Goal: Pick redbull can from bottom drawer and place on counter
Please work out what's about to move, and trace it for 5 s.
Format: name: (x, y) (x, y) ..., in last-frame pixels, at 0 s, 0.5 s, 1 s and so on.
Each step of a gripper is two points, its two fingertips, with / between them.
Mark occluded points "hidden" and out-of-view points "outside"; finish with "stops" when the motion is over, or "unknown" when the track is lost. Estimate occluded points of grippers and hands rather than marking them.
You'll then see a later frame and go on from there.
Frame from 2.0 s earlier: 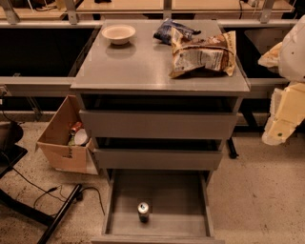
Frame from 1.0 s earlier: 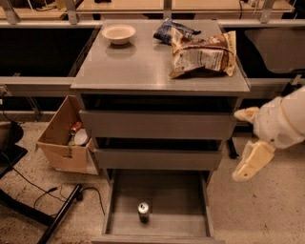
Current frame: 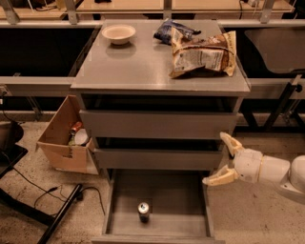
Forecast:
robot gripper: (221, 134)/(203, 181) (216, 137)/(200, 183) (206, 152)/(193, 196) (197, 167)/(187, 207) (189, 173)/(179, 212) (173, 178)/(168, 217) (158, 184)/(156, 224) (148, 188)/(146, 225) (141, 190)/(141, 223) (140, 194)/(139, 219) (138, 198)/(138, 215)

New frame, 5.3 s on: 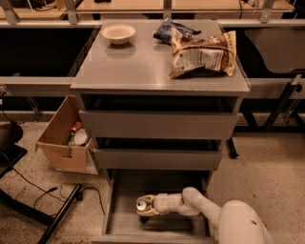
Red Bull can: (142, 210) (160, 202) (178, 194) (200, 172) (208, 146) (209, 118) (202, 84) (182, 55) (148, 26) (130, 32) (123, 41)
robot gripper: (137, 201)/(137, 212) (155, 190)/(154, 203) (173, 180)/(171, 193) (194, 152)/(193, 169) (201, 124)/(201, 142) (201, 95)/(201, 112) (195, 60)/(194, 73) (176, 30)/(172, 41) (140, 3)/(138, 11) (122, 10)/(119, 18) (116, 20)/(112, 28)

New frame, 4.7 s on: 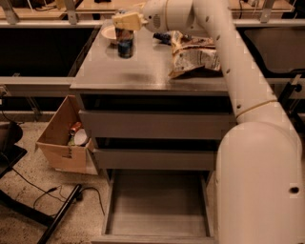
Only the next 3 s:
Red Bull can: (124, 34) (123, 44) (122, 48) (123, 49) (125, 53) stops
robot gripper: (117, 13)/(113, 20) (115, 24)/(112, 31) (114, 29)/(111, 36) (115, 28)/(111, 36) (117, 26)/(110, 38) (123, 21)/(109, 40) (130, 16)/(108, 42)

